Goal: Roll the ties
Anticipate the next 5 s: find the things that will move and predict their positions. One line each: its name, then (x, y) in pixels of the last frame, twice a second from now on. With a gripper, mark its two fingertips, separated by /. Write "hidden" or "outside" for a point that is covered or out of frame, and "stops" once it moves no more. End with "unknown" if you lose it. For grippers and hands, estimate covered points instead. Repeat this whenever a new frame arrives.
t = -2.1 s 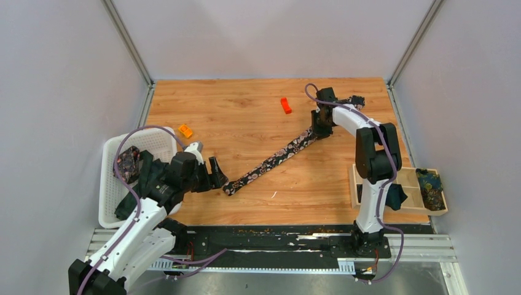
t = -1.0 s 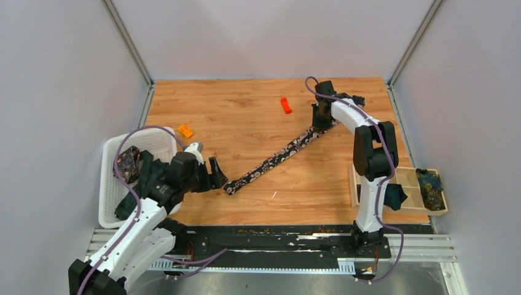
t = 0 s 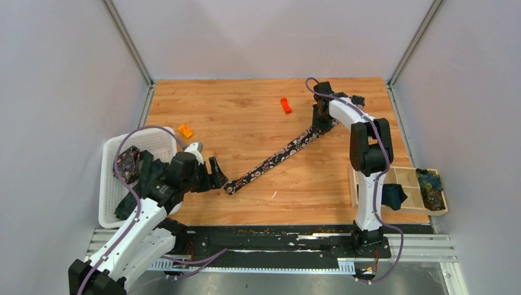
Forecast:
robot's left gripper: (210, 182)/(227, 179) (210, 183)/(227, 179) (210, 183)/(227, 179) (212, 185)/(228, 181) (220, 193)/(233, 188) (223, 190)/(231, 186) (228, 186)/(228, 186) (222, 188)/(229, 184) (224, 189)/(230, 186) (230, 189)/(230, 189) (224, 191)/(224, 191)
robot's right gripper: (317, 132)/(322, 132) (320, 131)/(321, 131) (324, 129)/(326, 129) (319, 129)/(327, 130) (321, 135)/(330, 137) (313, 159)/(323, 160) (309, 161)/(318, 162) (302, 165)/(311, 165) (301, 165)/(310, 165) (293, 170)/(302, 169) (249, 175)/(254, 173)

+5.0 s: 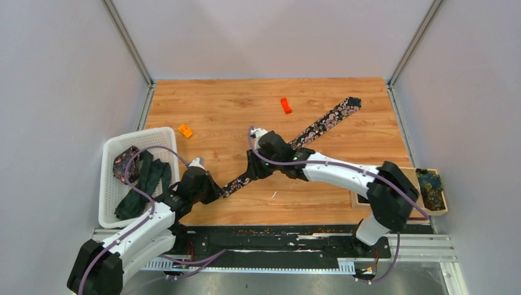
robot's left gripper: (224, 192)/(224, 192) (219, 193)/(223, 191) (217, 193)/(224, 190) (220, 192)/(222, 191) (222, 191)/(222, 191) (222, 190)/(222, 190) (222, 187)/(222, 187) (220, 187)/(220, 187) (219, 182)/(219, 182) stops
robot's right gripper: (247, 175)/(251, 173) (231, 184)/(233, 183) (236, 189)/(238, 188) (237, 190)/(238, 189) (230, 180)/(232, 180) (232, 183)/(234, 183) (235, 185)/(237, 184) (238, 184)/(239, 183) (231, 191)/(232, 191) (235, 185)/(236, 185) (231, 183)/(232, 182)

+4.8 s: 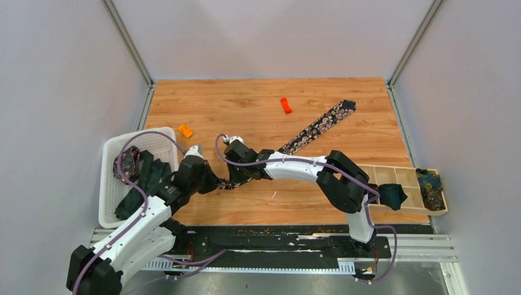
robot's left gripper: (220, 181)/(220, 181) (223, 178)/(223, 178) (228, 175)/(228, 175) (232, 175)/(234, 174) (232, 173)/(239, 170) (227, 168)/(227, 168) (217, 177)/(220, 176) (214, 180)/(220, 178) (218, 179)/(226, 177) (218, 178)/(226, 176) (216, 170)/(223, 168)
robot's right gripper: (231, 180)/(232, 179) (228, 186)/(229, 186) (240, 178)/(242, 178) (250, 176)/(251, 175) (248, 177)/(250, 176) (241, 174)/(243, 173) (230, 173)/(232, 172) (232, 176)/(235, 175) (234, 176)/(237, 175) stops

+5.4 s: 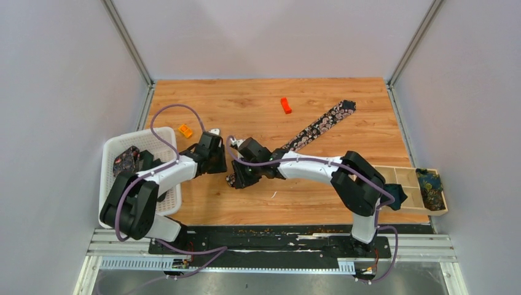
robot's left gripper: (220, 168)/(226, 168) (227, 170)/(231, 170) (231, 175)/(234, 175) (227, 177)/(233, 176) (207, 173)/(227, 170) (209, 182)/(225, 179) (219, 185)/(231, 182) (225, 186)/(235, 182) (229, 185)/(235, 180) (233, 183)/(233, 183) (224, 186)/(224, 186)
robot's right gripper: (236, 187)/(240, 185) (238, 190)/(241, 189) (236, 186)/(238, 185) (241, 188)/(244, 187) (236, 176)/(239, 175) (238, 173)/(240, 172) (242, 175)/(245, 174) (242, 175)/(244, 174) (242, 175)/(244, 174) (242, 175)/(244, 174) (235, 179)/(238, 178)

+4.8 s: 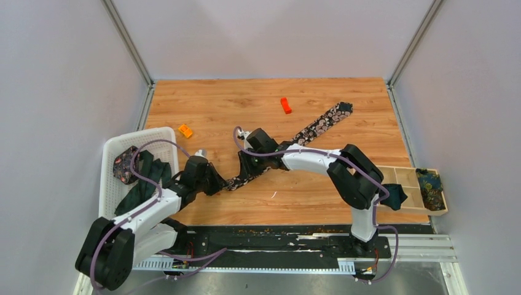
black floral tie: (291, 147) (286, 150) (283, 152) stops
robot's left gripper: (228, 184)/(228, 184) (221, 190)/(221, 190) (221, 190)/(221, 190) (222, 186)/(222, 186) (223, 187)/(223, 187) (226, 183)/(226, 183) (229, 178)/(231, 177) (222, 174)/(234, 169) (207, 166)/(215, 162) (211, 172)/(214, 171) (219, 175)/(220, 175)
robot's right gripper: (240, 178)/(244, 176) (231, 183)/(233, 181) (230, 187)/(233, 186) (225, 191)/(227, 190) (225, 191)/(227, 190) (231, 186)/(233, 185) (242, 190)/(244, 188) (242, 190)/(244, 189) (236, 194)/(238, 193) (230, 195)/(232, 194) (225, 190)/(227, 189)

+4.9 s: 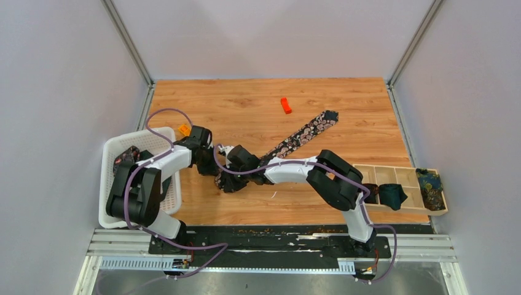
robot's left gripper: (218, 175)/(219, 174) (222, 178)/(222, 178) (206, 176)/(215, 174) (197, 175)/(208, 172) (204, 178)/(213, 175) (208, 179)/(217, 176) (209, 179)/(218, 176) (209, 179)/(218, 176) (209, 182)/(218, 179) (213, 187)/(221, 184) (215, 186)/(222, 181)
robot's right gripper: (225, 190)/(227, 190) (224, 190)/(226, 189) (233, 193)/(235, 192) (223, 174)/(225, 173) (224, 177)/(226, 176) (228, 175)/(230, 174) (225, 176)/(231, 172) (227, 176)/(230, 174) (230, 178)/(232, 177) stops

